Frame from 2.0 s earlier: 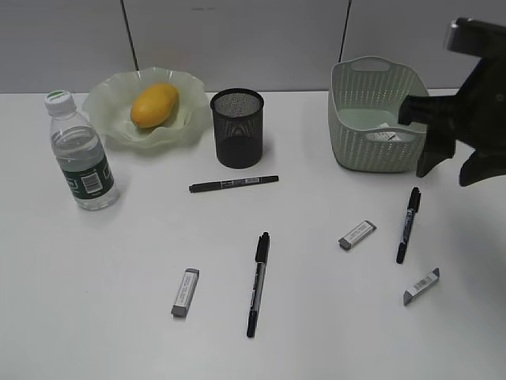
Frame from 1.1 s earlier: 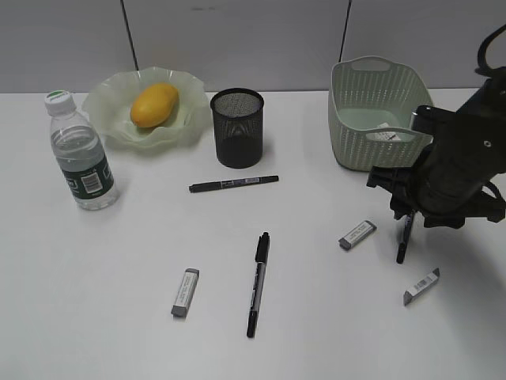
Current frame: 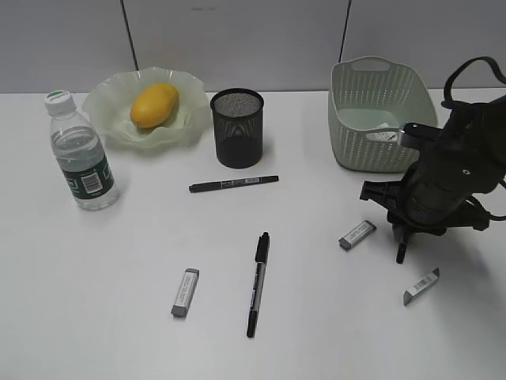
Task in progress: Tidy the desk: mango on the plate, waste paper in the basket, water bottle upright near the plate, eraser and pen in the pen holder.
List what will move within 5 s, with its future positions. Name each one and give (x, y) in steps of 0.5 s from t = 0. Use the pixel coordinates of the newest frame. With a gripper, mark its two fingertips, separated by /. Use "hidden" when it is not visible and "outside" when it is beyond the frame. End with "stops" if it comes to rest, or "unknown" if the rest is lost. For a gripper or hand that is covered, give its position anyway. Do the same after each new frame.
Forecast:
black marker pen: (409, 225) (377, 184) (315, 87) (281, 72) (247, 57) (220, 49) (231, 69) (238, 82) (232, 108) (231, 119) (232, 119)
robot's right gripper: (397, 225)/(414, 230) (407, 211)/(414, 212) (310, 85)/(317, 86) (218, 11)/(224, 9) (211, 46)/(217, 45) (220, 56)/(226, 55) (236, 73)/(242, 72) (238, 88)/(243, 86) (226, 92)/(247, 86) (219, 53)/(244, 46) (247, 47)/(274, 39)

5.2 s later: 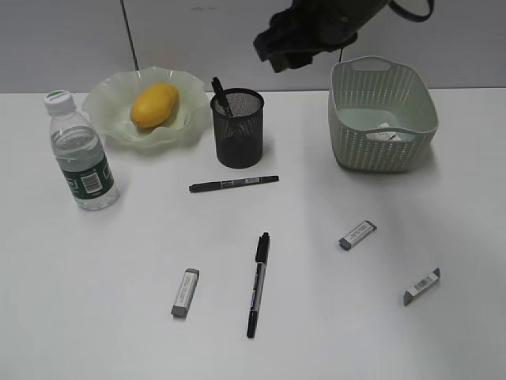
black marker pen: (258, 284) (258, 284) (258, 284) (258, 284) (258, 284) (258, 284) (258, 284) (258, 284) (258, 284) (258, 283) (255, 245)
robot's left gripper: outside outside outside outside (105, 168)/(139, 176) (204, 220)/(240, 226) (252, 237)/(287, 244) (252, 249)/(286, 255) (247, 254)/(278, 259) (248, 261)/(268, 265) (262, 221)/(270, 222)
robot's right gripper: (278, 62)/(305, 51) (396, 94)/(427, 83) outside outside outside stops

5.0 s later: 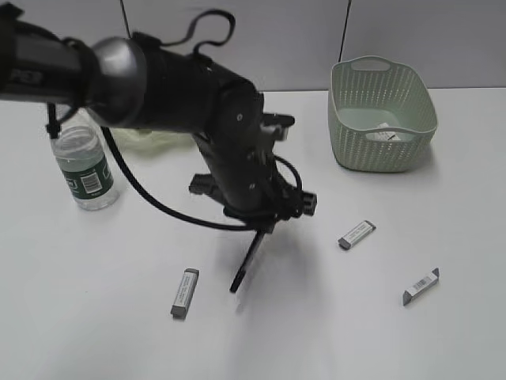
black marker pen: (255, 245) (260, 62) (247, 37) (239, 49) (237, 88) (237, 108) (236, 120) stops
robot's left gripper: (262, 221)/(270, 222) (262, 39)/(270, 39) outside (237, 34)/(243, 34) (237, 79)/(242, 80) (237, 76)/(246, 77) (235, 40)/(263, 47) outside outside outside outside
robot's right gripper: outside outside outside outside outside outside outside outside outside (475, 93)/(496, 68) (304, 94)/(307, 69)

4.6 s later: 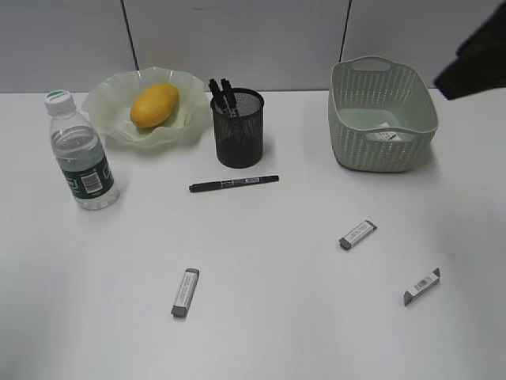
robot's right gripper: (449, 85)/(468, 59) (295, 103)/(297, 79) (273, 144)/(271, 125) (243, 162)/(240, 144) (236, 184)/(233, 166) (228, 183)/(227, 166) (236, 148)/(234, 129) (227, 153)/(221, 133) (217, 160)/(211, 141) (203, 171)/(196, 152) (198, 183)/(191, 164)

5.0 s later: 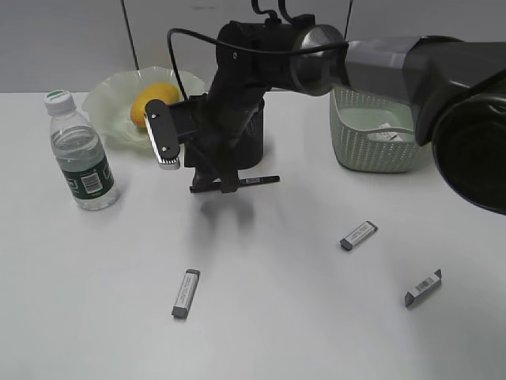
robot's right gripper: (198, 183)/(191, 164) (209, 182)/(204, 164) (209, 187)/(205, 172) (219, 181)/(213, 166) (210, 167)/(203, 152) (206, 175)/(198, 161) (202, 190)/(196, 176) (199, 189)/(192, 175) (205, 191)/(199, 177) (205, 194)/(199, 180) (203, 200)/(201, 186)

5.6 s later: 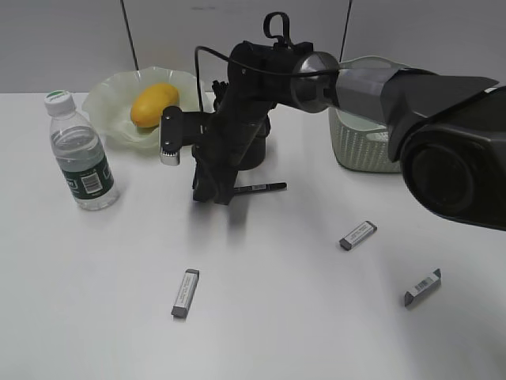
black marker pen: (241, 190) (246, 163) (221, 102) (185, 53) (169, 32) (193, 1) (224, 0) (256, 0) (267, 9) (248, 32) (233, 49)
robot's right gripper: (204, 198)/(204, 191) (200, 172)/(199, 165) (164, 99)/(164, 91) (126, 15)/(131, 8) outside outside outside outside outside outside (216, 15)/(219, 13)

